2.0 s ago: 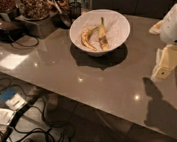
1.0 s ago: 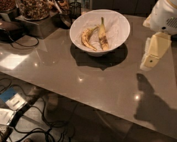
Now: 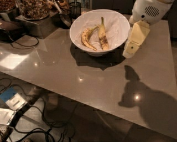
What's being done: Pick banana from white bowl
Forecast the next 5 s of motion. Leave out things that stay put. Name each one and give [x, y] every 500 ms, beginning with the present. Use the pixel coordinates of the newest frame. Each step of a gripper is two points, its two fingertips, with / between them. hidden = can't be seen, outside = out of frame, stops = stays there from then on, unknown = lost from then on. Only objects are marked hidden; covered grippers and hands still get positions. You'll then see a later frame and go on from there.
robot gripper: [127, 57]/[130, 22] [107, 39]/[120, 11] [96, 33]/[113, 9] [89, 29]/[108, 10] [84, 27]/[105, 13] [82, 26]/[106, 16] [82, 28]/[109, 21] [82, 28]/[109, 21] [83, 29]/[110, 25] [84, 32]/[111, 28] [84, 34]/[111, 31]

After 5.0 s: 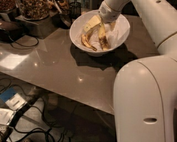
brown-streaked yellow banana: [103, 36] [103, 36] [103, 36] [103, 36] [103, 36] [103, 36] [103, 36] [103, 36] [101, 37] [100, 38] [99, 38]
robot gripper: [84, 34]/[111, 31] [85, 35]/[111, 32] [86, 36]/[110, 33] [87, 38]/[109, 34] [87, 39]/[108, 35] [88, 40]/[109, 37] [90, 41]/[108, 38] [90, 41]/[108, 38] [94, 41]/[106, 39] [97, 41]/[104, 39] [97, 41]/[103, 39]

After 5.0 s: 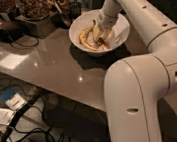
brown-streaked yellow banana: [99, 38] [100, 37] [102, 33] [105, 29] [105, 27] [102, 37] [101, 40] stops
robot gripper: [97, 41]/[103, 39] [97, 40]/[103, 38] [99, 35]/[105, 33] [102, 31]/[107, 28] [103, 28]/[106, 26] [104, 24]/[106, 23] [105, 23]/[106, 22] [103, 23]/[107, 22] [98, 25]/[110, 21] [93, 24]/[118, 15] [91, 27]/[118, 16]

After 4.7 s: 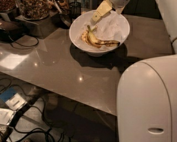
robot gripper: [92, 24]/[119, 14] [90, 28]/[117, 17] [90, 32]/[115, 20] [91, 35]/[114, 23] [93, 38]/[111, 27] [94, 40]/[110, 30] [94, 42]/[108, 32] [95, 43]/[106, 34] [95, 44]/[107, 35] [96, 45]/[106, 37] [97, 46]/[105, 39]

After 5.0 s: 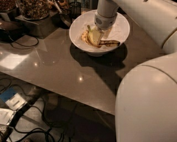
brown-streaked yellow banana: [101, 40] [101, 40] [101, 40] [101, 40] [101, 40] [103, 39] [106, 37] [109, 36] [111, 36] [115, 36] [121, 36]
robot gripper: [97, 46]/[105, 39] [97, 47]/[105, 40] [97, 48]/[104, 42] [98, 48]/[103, 43] [98, 49]/[103, 43] [100, 46]/[105, 41] [101, 44]/[108, 39] [104, 43]/[110, 36] [106, 43]/[112, 36] [109, 43]/[115, 37] [113, 44]/[120, 37]

